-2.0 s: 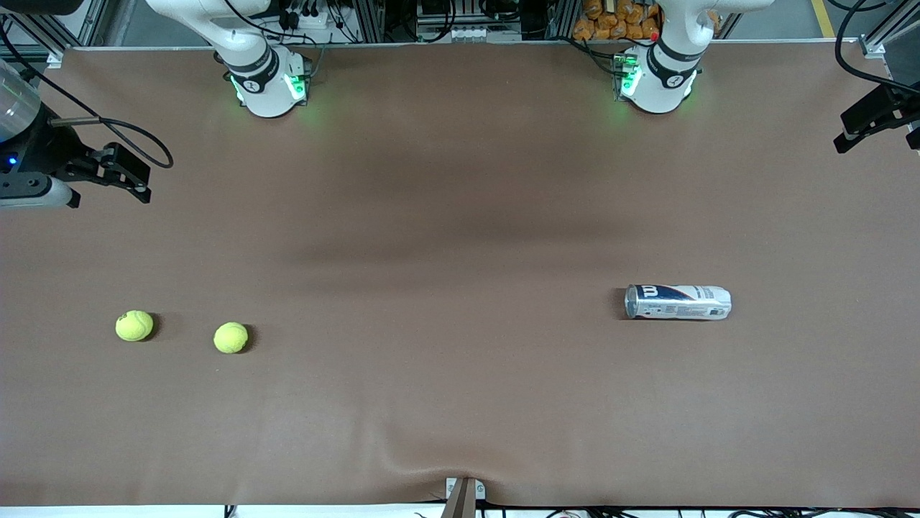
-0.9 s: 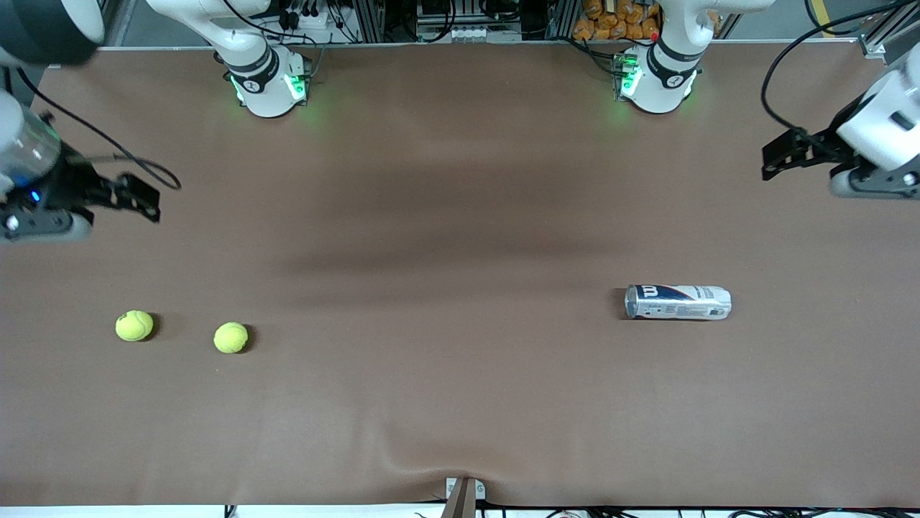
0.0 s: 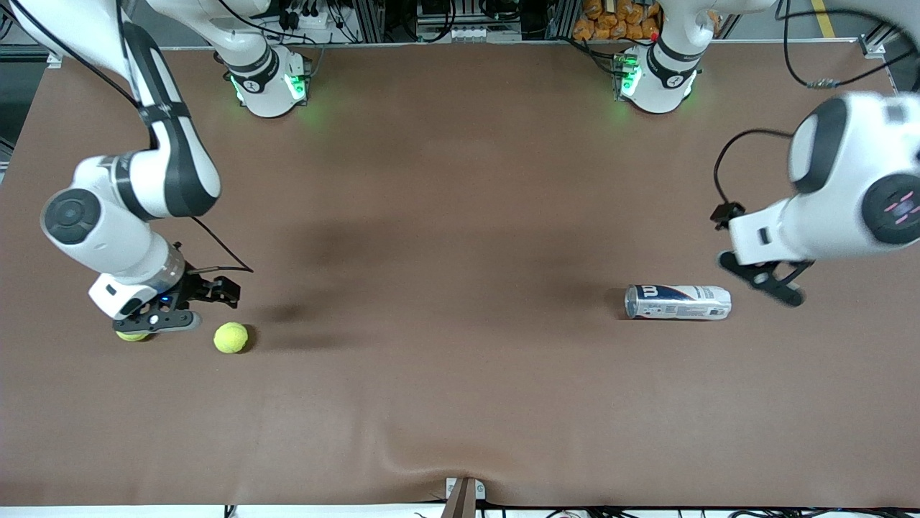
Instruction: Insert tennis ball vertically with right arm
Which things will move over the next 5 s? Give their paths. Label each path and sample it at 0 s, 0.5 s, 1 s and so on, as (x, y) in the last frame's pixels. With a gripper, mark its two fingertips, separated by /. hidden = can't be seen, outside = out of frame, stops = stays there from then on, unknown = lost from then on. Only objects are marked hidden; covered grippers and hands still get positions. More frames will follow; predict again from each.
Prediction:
yellow tennis ball: (230, 338) (230, 338) (230, 339) (230, 340) (229, 340) (214, 314) (190, 265) (151, 228) (147, 221) (143, 215) (142, 213)
white and blue tennis ball can: (677, 302) (677, 302) (677, 302) (677, 302) (677, 302) (677, 302) (677, 302) (665, 301) (628, 296) (591, 291) (521, 287)
robot's left gripper: (721, 227)/(767, 253) (704, 273)/(727, 313) (683, 290)/(696, 331) (673, 288)/(684, 326) (666, 285)/(677, 323) (662, 286)/(672, 323) (663, 292)/(671, 320) (662, 297)/(670, 323) (633, 300)/(642, 328) (581, 276)/(596, 305) (512, 273)/(531, 304)
robot's right gripper: (188, 308)/(232, 303) (195, 326)/(237, 321) (204, 333)/(244, 328) (214, 335)/(249, 331) (216, 339)/(243, 336) (199, 310)/(230, 309) (179, 259)/(213, 259) (133, 213)/(173, 214) (133, 207)/(173, 208) stops

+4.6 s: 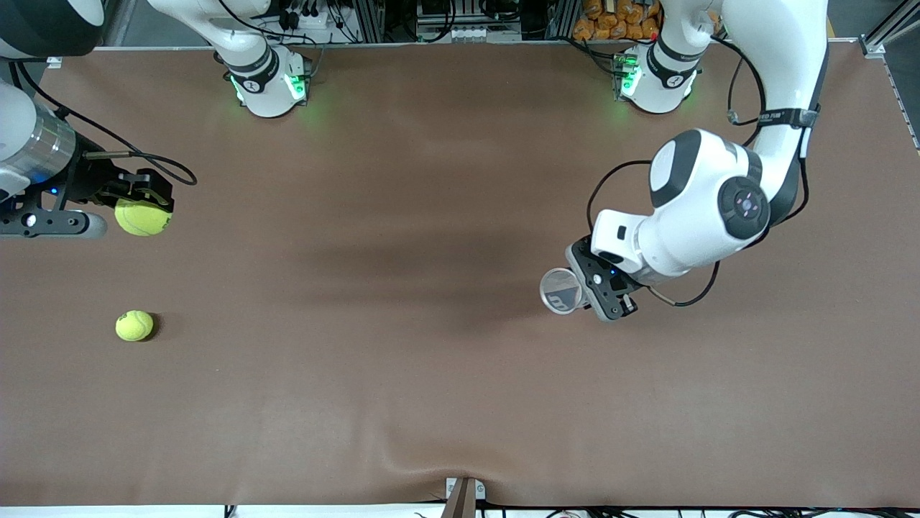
yellow tennis ball: (142, 213) (142, 213) (142, 213) (142, 213) (146, 225) (210, 238) (288, 248) (353, 251) (376, 257) stops
white and blue tennis ball can: (581, 289) (500, 286) (421, 282) (410, 275) (401, 260) stops
robot's left gripper: (570, 275)/(586, 305) (479, 268)/(499, 297) (406, 280)/(429, 303) (391, 274)/(415, 293) (380, 256)/(404, 275) (380, 258)/(404, 276) stops
robot's right gripper: (130, 206)/(170, 205) (129, 205)/(169, 205) (129, 205)/(169, 204) (130, 205)/(170, 204) (133, 217)/(173, 217) (188, 232)/(226, 236) (278, 238)/(312, 245) (350, 238)/(381, 247) (361, 247)/(391, 256) (366, 251)/(396, 260) (366, 253)/(395, 263)

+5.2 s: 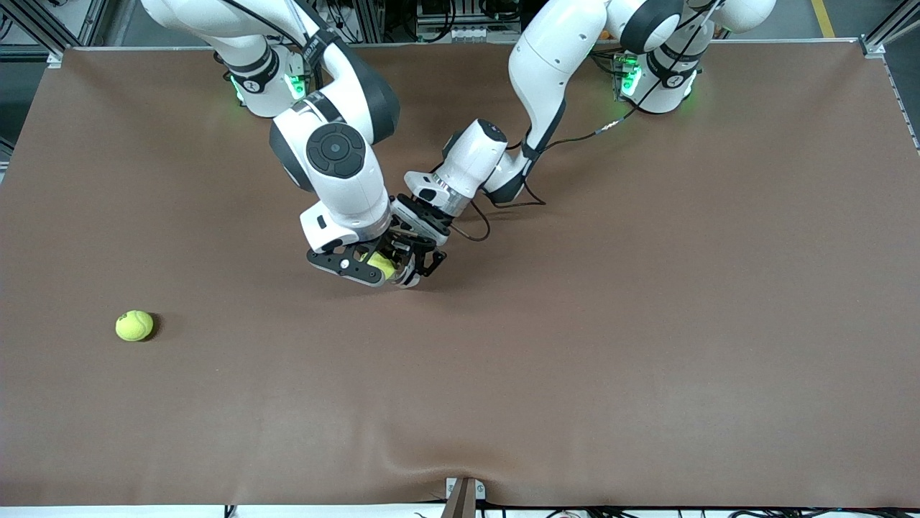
yellow tennis ball: (381, 263) (385, 262) (389, 263) (393, 265) (397, 266) stops
robot's right gripper: (366, 253)/(395, 263) (369, 252)/(399, 261) (365, 247)/(407, 260) (314, 252)/(361, 258) (175, 276)/(227, 271) (53, 294)/(108, 284) (43, 322)/(94, 312) (73, 336)/(119, 327) (93, 332)/(135, 324) (107, 333)/(146, 325) (128, 328)/(161, 321)

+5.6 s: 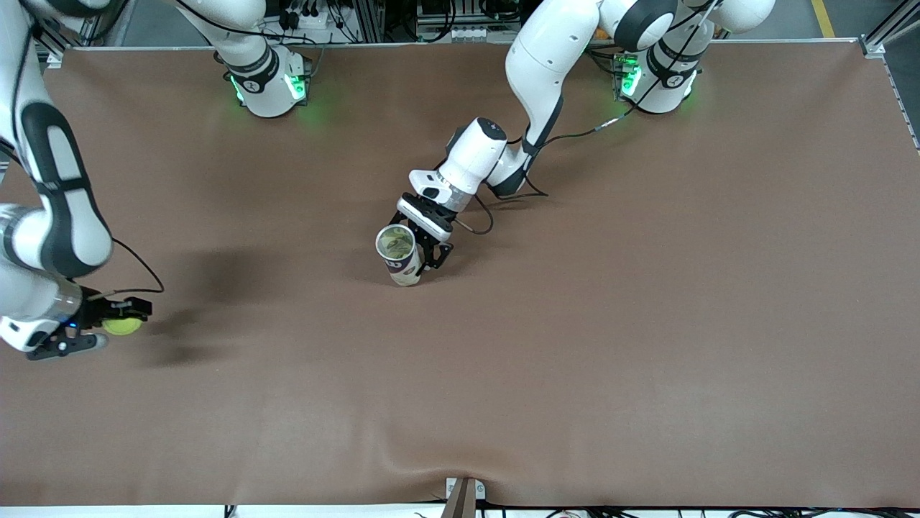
yellow tennis ball: (122, 318) (181, 280) (295, 239) (363, 228) (384, 235) (391, 242) (396, 248) stops
robot's left gripper: (388, 254)/(416, 275) (388, 254)/(416, 275) (388, 254)/(416, 275) (388, 254)/(416, 275) (388, 254)/(416, 275) (388, 254)/(416, 275) (388, 254)/(416, 275) (388, 252)/(418, 275) (388, 252)/(418, 275) (393, 248)/(424, 271) (405, 233)/(435, 256)
robot's right gripper: (123, 322)/(147, 317) (169, 280)/(197, 279) (297, 234)/(325, 241) (357, 218)/(384, 228) (377, 229)/(401, 239) (384, 228)/(409, 238) (373, 226)/(413, 242) (343, 233)/(384, 251) (206, 222)/(261, 234) (115, 222)/(174, 225) (119, 221)/(179, 223)

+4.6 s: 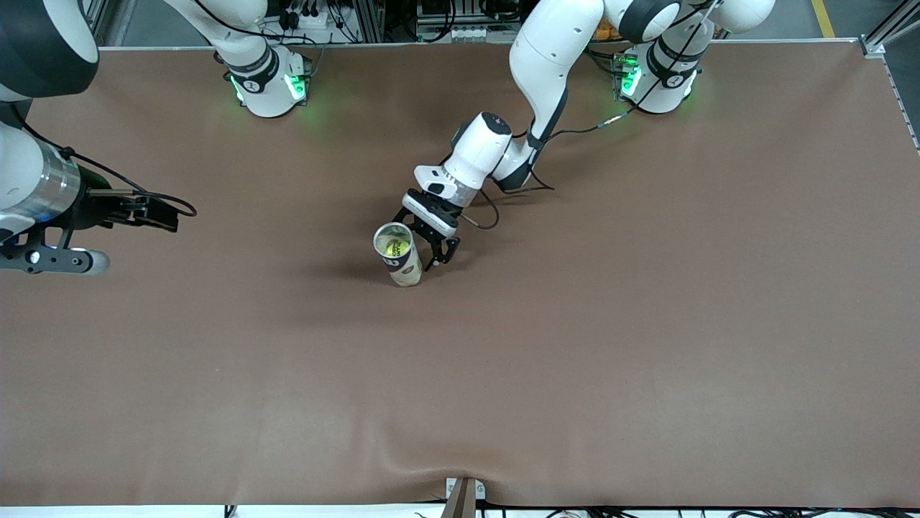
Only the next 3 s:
robot's left gripper: (394, 247)/(425, 270) (407, 231)/(437, 254) (415, 204)/(446, 230) (440, 198)/(472, 226) (533, 201)/(575, 233) (670, 226)/(723, 245) (777, 228)/(831, 233)
robot's right gripper: (116, 222)/(174, 225) (119, 220)/(179, 222) (94, 230)/(154, 228) (86, 217)/(147, 215) (68, 199)/(132, 197) stops

